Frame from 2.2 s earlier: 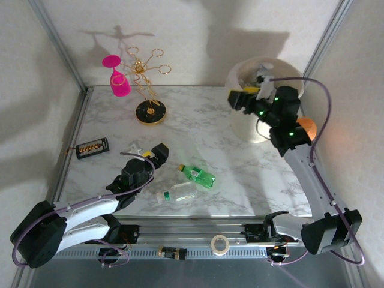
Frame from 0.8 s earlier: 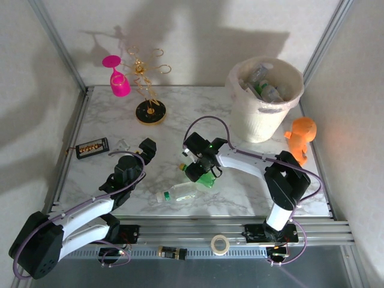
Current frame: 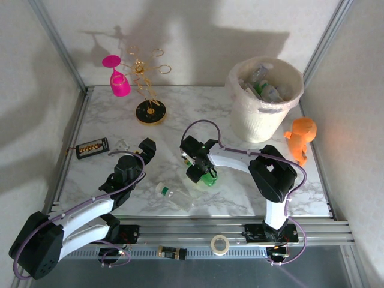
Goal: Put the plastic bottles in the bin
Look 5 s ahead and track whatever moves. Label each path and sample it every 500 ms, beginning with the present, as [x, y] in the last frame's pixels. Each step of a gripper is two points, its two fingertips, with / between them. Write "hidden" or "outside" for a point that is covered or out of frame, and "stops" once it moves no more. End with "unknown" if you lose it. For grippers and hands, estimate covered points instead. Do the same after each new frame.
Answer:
green plastic bottle: [202, 172] [202, 171] [196, 162] [203, 129] [234, 90] [271, 67] [280, 80] [263, 86] [257, 82] stops
robot's left gripper: [138, 151]/[149, 139] [138, 151]/[149, 139] [138, 151]/[150, 139] [140, 150]/[152, 140] [144, 152]/[157, 142] [150, 150]/[163, 142] [155, 151]/[169, 144] [156, 151]/[170, 144] [155, 151]/[169, 144] [152, 173]/[168, 165] [152, 196]/[168, 186]
robot's right gripper: [195, 177]/[206, 166] [197, 175]/[205, 166] [190, 166]/[199, 157] [191, 131]/[201, 125] [224, 88]/[236, 86] [268, 62]/[281, 65] [276, 75]/[288, 80] [273, 75]/[290, 82] [262, 68]/[284, 73] [223, 88]/[246, 87] [220, 100]/[242, 98]

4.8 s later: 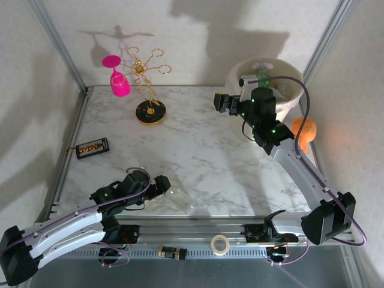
clear plastic bottle: [177, 197] [177, 197] [177, 198] [175, 204] [174, 205] [179, 176] [185, 153] [186, 151] [188, 145] [204, 114] [226, 85]
robot's left gripper: [152, 192]/[168, 183] [152, 198]/[167, 189] [158, 193]/[171, 183] [159, 192]/[168, 188] [159, 191]/[167, 187] [166, 169]/[173, 164] [173, 138]/[179, 133] [172, 137]/[177, 132] [169, 141]/[178, 130] [140, 133]/[150, 119] [134, 139]/[145, 126]
robot's right gripper: [218, 94]/[240, 92] [221, 101]/[243, 99] [220, 107]/[241, 104] [221, 107]/[243, 104] [217, 113]/[238, 110] [199, 144]/[214, 137] [188, 161]/[203, 151] [184, 163]/[195, 154] [183, 161]/[191, 154] [188, 142]/[198, 136] [220, 91]/[234, 89]

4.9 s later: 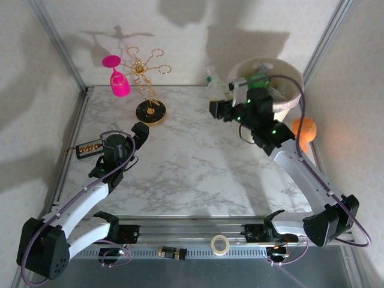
clear plastic bottle: [216, 89] [266, 68] [273, 76] [269, 85] [266, 89] stops
robot's left gripper: [133, 138]/[143, 125] [136, 142]/[149, 130] [136, 141]/[148, 129] [134, 141]/[147, 129] [132, 141]/[145, 129] [127, 138]/[142, 126] [103, 137]/[122, 124] [99, 146]/[119, 136] [100, 146]/[121, 137] stops
robot's right gripper: [211, 102]/[224, 99] [259, 76]/[273, 79] [268, 85]/[281, 90] [267, 81]/[289, 89] [269, 98]/[291, 105] [255, 136]/[275, 141] [255, 135]/[276, 139] [259, 139]/[279, 142] stops

